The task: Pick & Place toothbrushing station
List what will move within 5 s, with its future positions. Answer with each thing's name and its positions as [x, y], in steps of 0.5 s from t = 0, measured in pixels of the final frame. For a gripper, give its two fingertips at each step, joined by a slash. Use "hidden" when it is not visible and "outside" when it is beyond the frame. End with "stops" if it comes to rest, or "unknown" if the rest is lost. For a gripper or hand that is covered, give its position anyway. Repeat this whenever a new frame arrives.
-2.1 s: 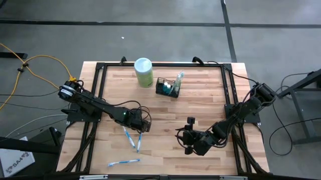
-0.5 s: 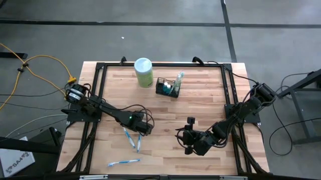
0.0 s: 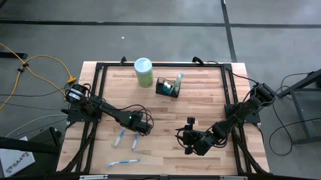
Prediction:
blue and white toothbrush: [137, 137] [137, 136] [144, 127] [153, 111] [157, 96] [159, 84] [160, 75] [160, 75] [160, 75] [160, 77] [160, 79]
robot's left gripper: [136, 126]/[137, 127] [138, 127]/[138, 127] [150, 118]/[150, 118] [157, 104]/[157, 104] [163, 84]/[163, 84] [166, 68]/[166, 68] [164, 66]/[164, 66] [162, 65]/[162, 65] [163, 66]/[163, 66] [163, 69]/[163, 69] [162, 72]/[162, 72]

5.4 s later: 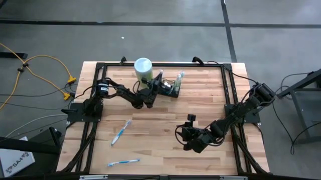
robot's left gripper: [162, 73]/[162, 73] [161, 73]/[163, 74] [160, 73]/[162, 74] [160, 73]/[163, 74] [160, 74]/[164, 75] [157, 77]/[162, 78] [157, 80]/[161, 82] [156, 89]/[160, 90] [154, 106]/[158, 108] [146, 116]/[149, 118] [137, 133]/[139, 136]

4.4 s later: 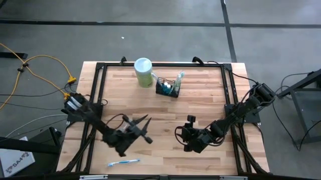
robot's left gripper: [149, 115]/[151, 117] [139, 127]/[141, 130] [137, 147]/[138, 151] [160, 159]/[160, 163] [143, 123]/[144, 126] [128, 125]/[130, 128] [116, 123]/[119, 125] [120, 130]/[122, 131] [120, 128]/[123, 130] [121, 125]/[125, 129] [122, 124]/[126, 128]

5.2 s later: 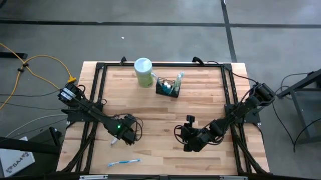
blue and white toothbrush: [121, 133] [122, 133] [122, 134] [122, 134] [124, 132] [134, 125] [139, 114] [148, 105] [153, 93] [156, 85] [158, 80]
robot's left gripper: [125, 124]/[129, 129] [125, 124]/[129, 128] [127, 125]/[127, 126] [127, 126]/[127, 126] [131, 125]/[131, 125] [144, 120]/[144, 120] [148, 107]/[148, 107] [155, 98]/[155, 98] [161, 86]/[161, 86] [161, 74]/[161, 74] [162, 67]/[162, 67]

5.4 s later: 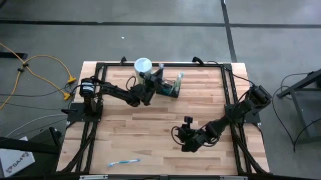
blue and white toothbrush: [160, 75] [160, 76] [160, 77] [160, 78] [160, 80] [160, 81] [160, 82] stops
robot's left gripper: [163, 68]/[163, 68] [162, 67]/[162, 67] [162, 69]/[162, 69] [163, 71]/[163, 71] [162, 72]/[162, 72] [162, 72]/[163, 73] [161, 72]/[164, 73] [162, 71]/[165, 73] stops

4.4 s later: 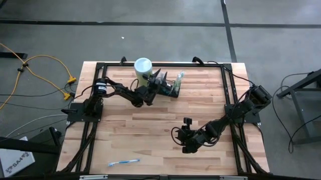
robot's left gripper: [161, 69]/[167, 71] [161, 68]/[166, 71] [161, 67]/[167, 71] [162, 81]/[168, 86] [149, 105]/[154, 110] [140, 124]/[145, 131] [135, 136]/[139, 144] [140, 153]/[141, 161] [156, 167]/[156, 178] [148, 164]/[148, 172] [138, 163]/[138, 171]
robot's right gripper: [175, 137]/[175, 132] [175, 137]/[175, 132] [175, 137]/[175, 132] [175, 137]/[175, 132] [179, 139]/[179, 134] [184, 142]/[184, 137] stops

